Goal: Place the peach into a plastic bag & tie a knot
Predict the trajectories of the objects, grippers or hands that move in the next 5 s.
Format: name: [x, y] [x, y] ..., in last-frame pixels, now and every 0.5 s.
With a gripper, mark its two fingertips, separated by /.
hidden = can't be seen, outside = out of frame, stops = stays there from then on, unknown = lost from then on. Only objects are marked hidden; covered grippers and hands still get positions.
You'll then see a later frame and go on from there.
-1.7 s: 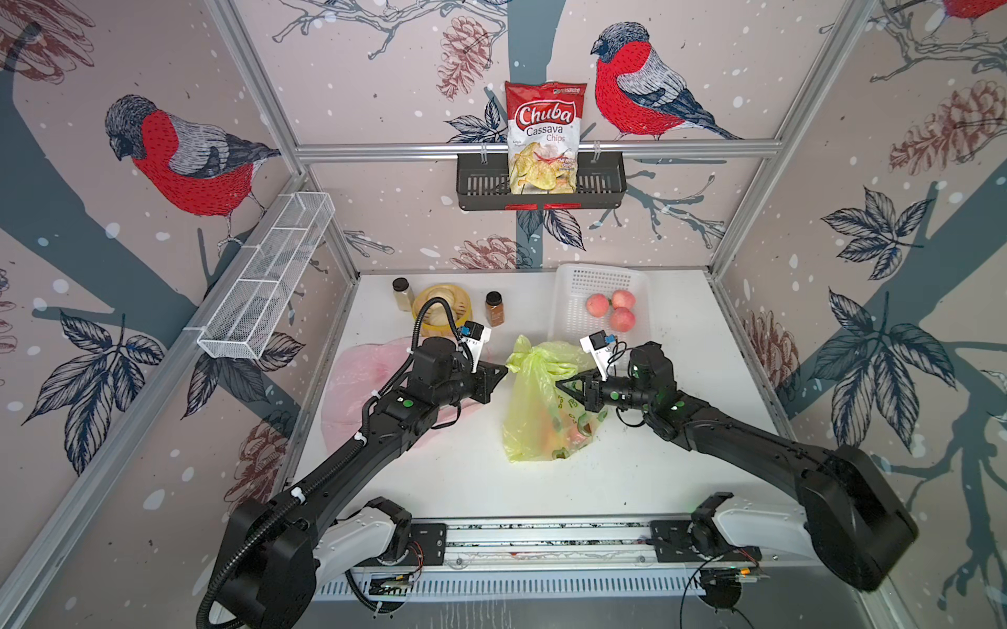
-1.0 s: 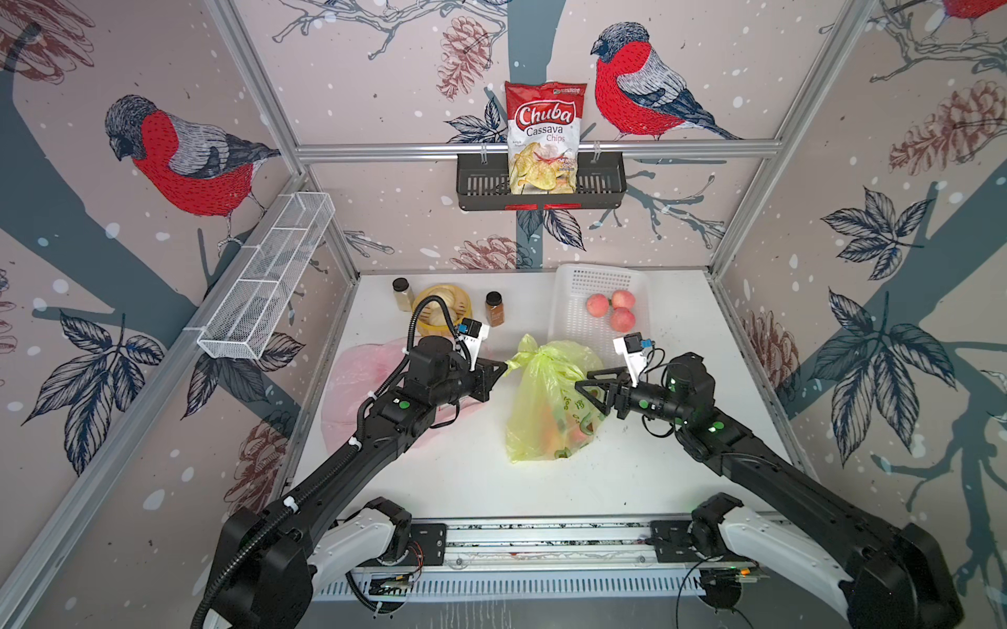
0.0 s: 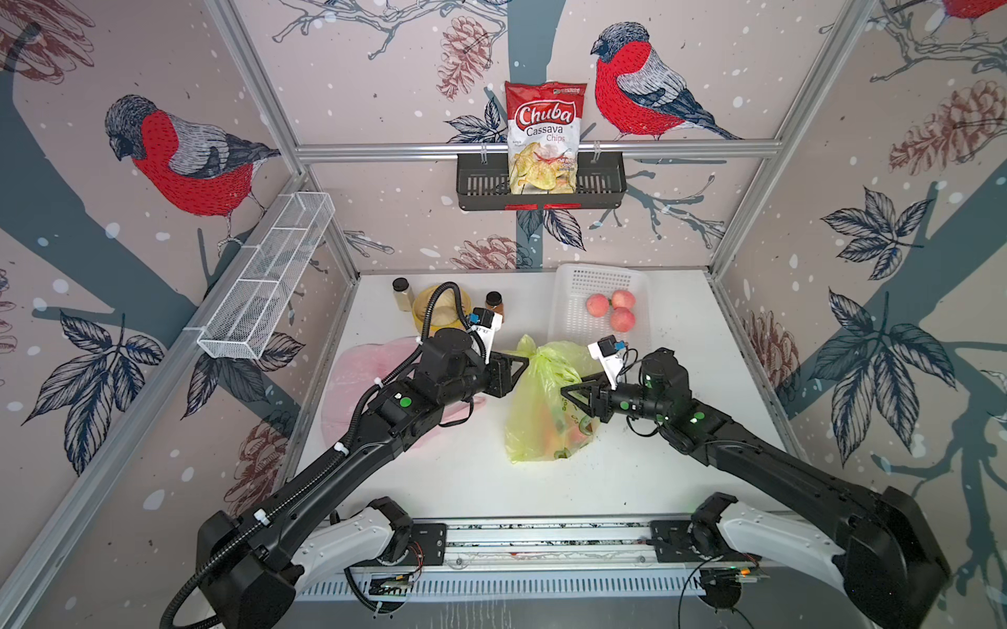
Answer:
green plastic bag: [549, 403] [541, 399] [530, 395] [525, 395] [523, 393] [524, 394] [519, 393] stops
robot's left gripper: [513, 358]/[528, 361] [540, 359]/[552, 360] [521, 358]/[544, 364] [526, 361]/[535, 363] [521, 359]/[522, 359] [521, 360]/[522, 360] [524, 357]/[524, 357] [527, 357]/[527, 358] [443, 339]/[472, 333] [462, 354]/[485, 342] [482, 342]/[496, 334]
robot's right gripper: [562, 390]/[568, 384] [555, 379]/[555, 379] [536, 374]/[536, 374] [530, 378]/[530, 378] [543, 373]/[543, 373] [561, 370]/[580, 358] [529, 375]/[544, 358] [522, 368]/[528, 361] [528, 368]/[529, 368] [524, 373]/[525, 372] [521, 375]/[521, 375]

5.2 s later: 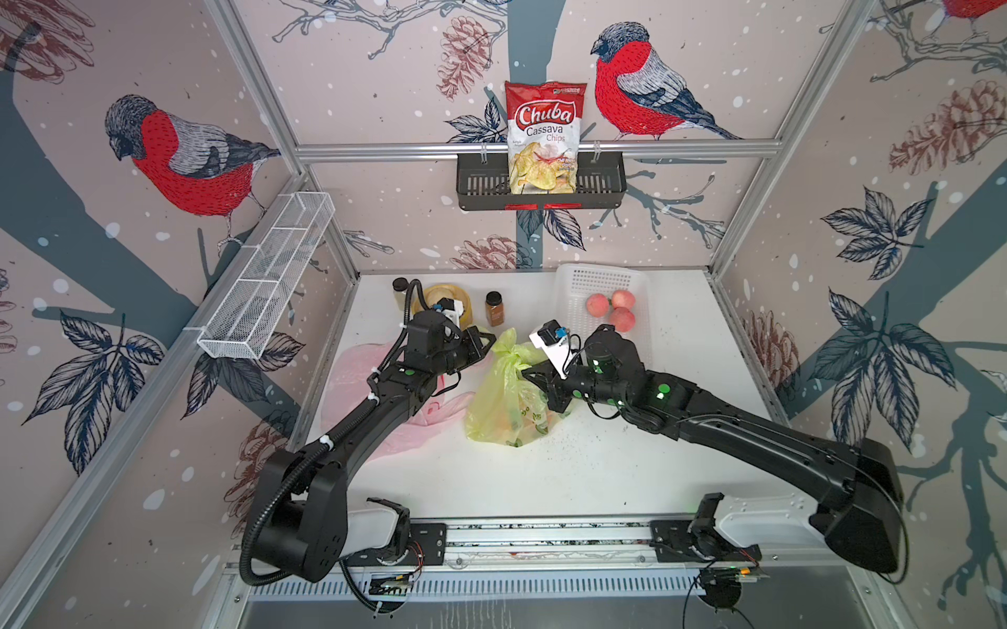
green plastic bag: [511, 393] [497, 353] [515, 322] [508, 332] stops
pink plastic bag: [382, 399] [394, 395] [396, 395] [395, 396] [390, 399] [391, 401] [409, 391] [436, 361] [475, 357] stops
robot's left gripper: [494, 337]/[494, 337] [470, 263]/[471, 263] [462, 236]/[473, 232] [439, 294]/[461, 288] [412, 383]/[434, 375] [407, 410]/[423, 403] [415, 365]/[416, 365] [420, 330]/[421, 330] [453, 334]/[453, 333] [458, 340]/[458, 340] [458, 340]/[459, 339]
robot's right gripper: [523, 373]/[523, 373] [561, 364]/[561, 363] [572, 334]/[572, 334] [545, 323]/[569, 317] [555, 322]/[581, 314] [563, 324]/[590, 314] [583, 297]/[615, 300] [599, 295]/[633, 301] [603, 315]/[637, 319] [604, 317]/[634, 321] [607, 316]/[627, 319]

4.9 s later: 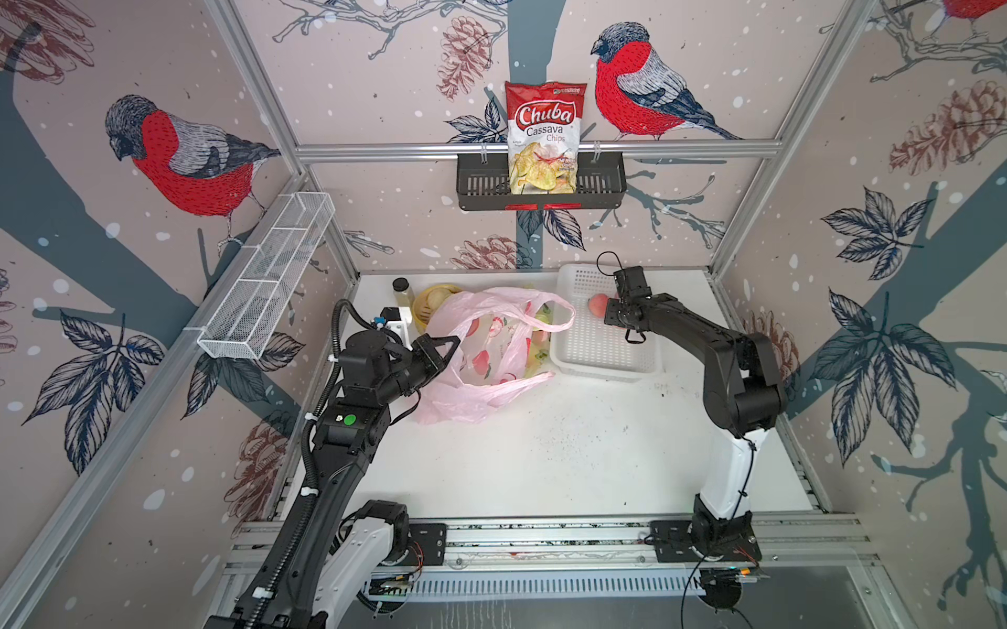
peach: hidden [583, 342] [525, 363] [480, 393] hidden hidden hidden hidden hidden hidden hidden
peach: [598, 305] [598, 305] [598, 305] [598, 305] [598, 305] [598, 305] [599, 299] hidden hidden [503, 361] [485, 379]
robot's left gripper: [458, 341]/[459, 340] [458, 339]/[459, 338] [462, 350]/[463, 349] [465, 366]/[465, 365] stops
robot's right gripper: [609, 314]/[630, 317] [578, 342]/[598, 340] [506, 341]/[522, 335] [483, 348]/[509, 341] [595, 318]/[627, 323] [591, 296]/[621, 304] [586, 292]/[612, 301] [592, 298]/[608, 304] [546, 337]/[563, 335] [485, 350]/[504, 344] [504, 349]/[530, 340]

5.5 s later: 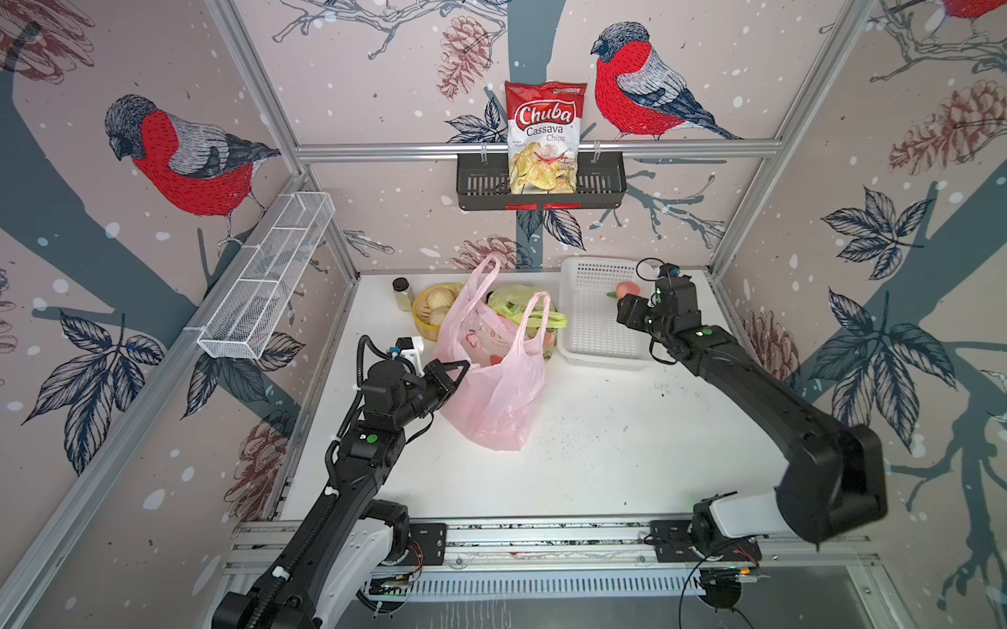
pink plastic bag: [493, 373] [493, 373] [493, 373] [493, 373] [493, 373] [489, 374] [489, 379] [489, 379] [489, 379] [505, 382] [518, 393]
peach: [628, 292] [625, 292] hidden hidden [582, 285] [480, 330] [488, 365] hidden hidden [491, 392] [508, 399]
robot's left gripper: [467, 365]/[468, 364] [470, 365]/[470, 364] [469, 367]/[469, 367] [468, 367]/[469, 367] [467, 367]/[467, 367] [466, 373]/[466, 373] [465, 373]/[465, 373] [465, 376]/[465, 375] [465, 375]/[465, 375] [430, 355]/[446, 350] [420, 306]/[460, 336]
robot's right gripper: [619, 303]/[647, 311] [610, 277]/[638, 286] [611, 285]/[640, 293] [619, 292]/[635, 297] [572, 274]/[592, 274] [469, 322]/[489, 314] [462, 331]/[498, 315] [495, 268]/[521, 269] [490, 275]/[501, 275] [463, 264]/[463, 264] [467, 303]/[467, 302]

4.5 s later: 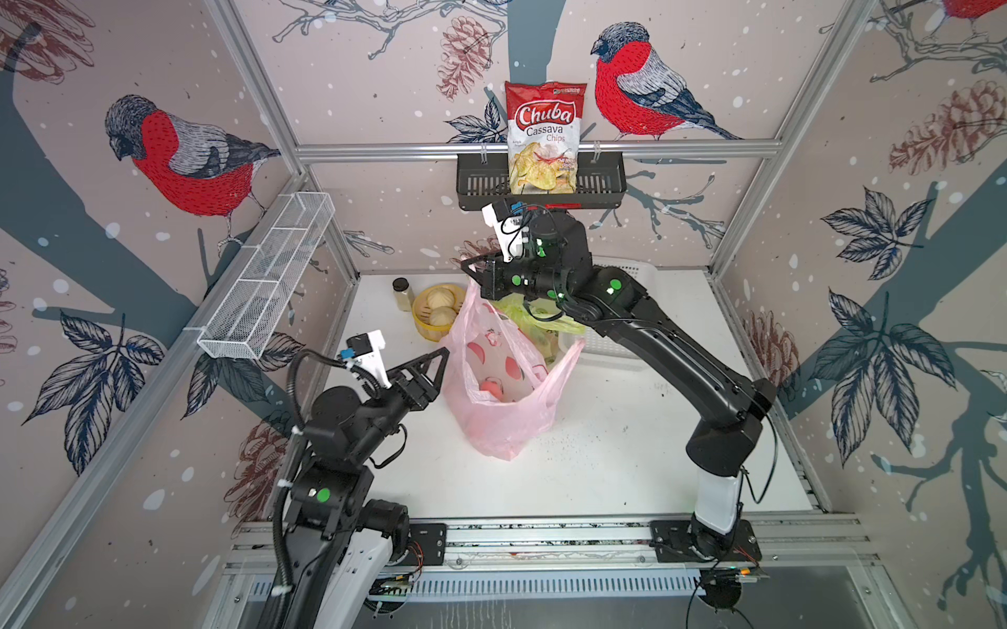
pink plastic bag: [505, 382] [518, 393] [524, 409] [525, 415] [541, 414] [536, 414] [532, 415] [533, 401] [543, 374] [537, 381] [532, 388]
peach: hidden [507, 426] hidden [516, 465] hidden hidden hidden hidden [570, 392] hidden hidden
peach: hidden hidden hidden [477, 448] hidden hidden hidden hidden [538, 396] hidden hidden
peach: [491, 392] [508, 399] hidden hidden hidden hidden hidden hidden [548, 379] [542, 392] [537, 404]
robot's left gripper: [430, 355]/[446, 350] [420, 306]/[460, 336] [465, 286]/[494, 331] [510, 327]/[520, 346] [515, 341]/[516, 342] [505, 338]/[506, 339] [505, 339]/[505, 339] [508, 339]/[509, 340] [536, 349]/[537, 350] [545, 339]/[546, 339] [535, 334]/[535, 335]
robot's right gripper: [463, 264]/[463, 264] [467, 303]/[467, 302] [475, 309]/[475, 309] [481, 308]/[481, 308] [496, 304]/[502, 299] [606, 332]/[635, 330] [609, 341]/[630, 341] [607, 319]/[608, 319] [543, 325]/[544, 324] [529, 330]/[530, 329] [541, 332]/[541, 332]

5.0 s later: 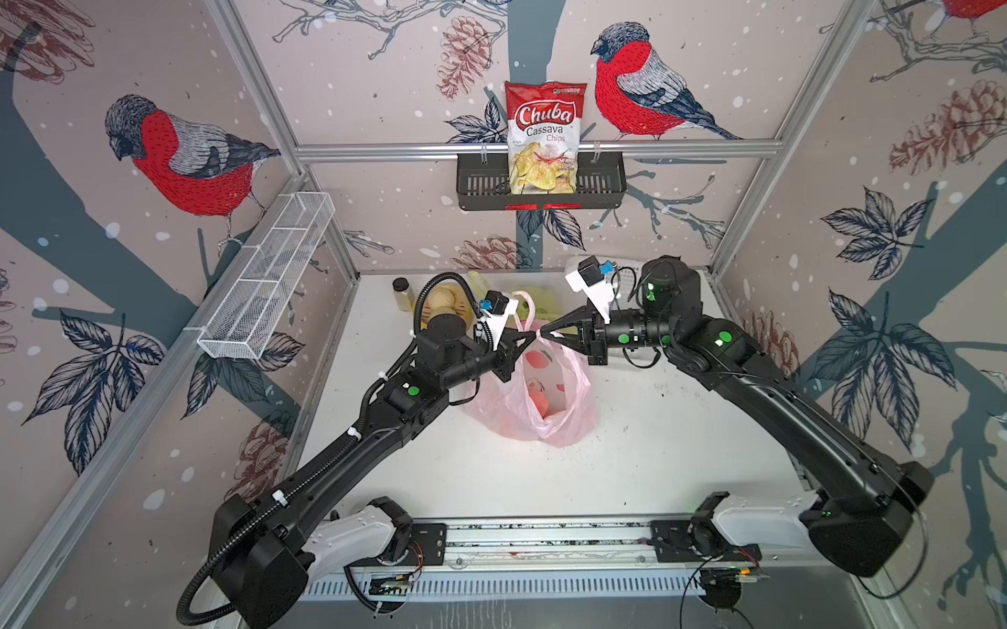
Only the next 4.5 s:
pink plastic bag: [532, 388] [545, 393] [549, 399] [551, 406] [549, 406] [547, 407] [546, 409] [542, 409] [537, 407] [527, 404]
robot's left gripper: [535, 334]/[535, 335] [555, 345]/[555, 346] [559, 344]/[565, 357] [553, 349]/[560, 368] [555, 350]/[560, 369] [556, 351]/[561, 368] [555, 355]/[558, 373] [552, 354]/[554, 372] [554, 348]/[556, 355] [554, 351]/[555, 352]
robot's right gripper: [541, 332]/[541, 332] [535, 331]/[535, 331] [530, 335]/[531, 335] [531, 341]/[531, 341] [519, 344]/[519, 344] [517, 343]/[517, 342] [517, 345]/[517, 345] [518, 343]/[518, 342] [514, 331]/[514, 331] [525, 329]/[528, 317]

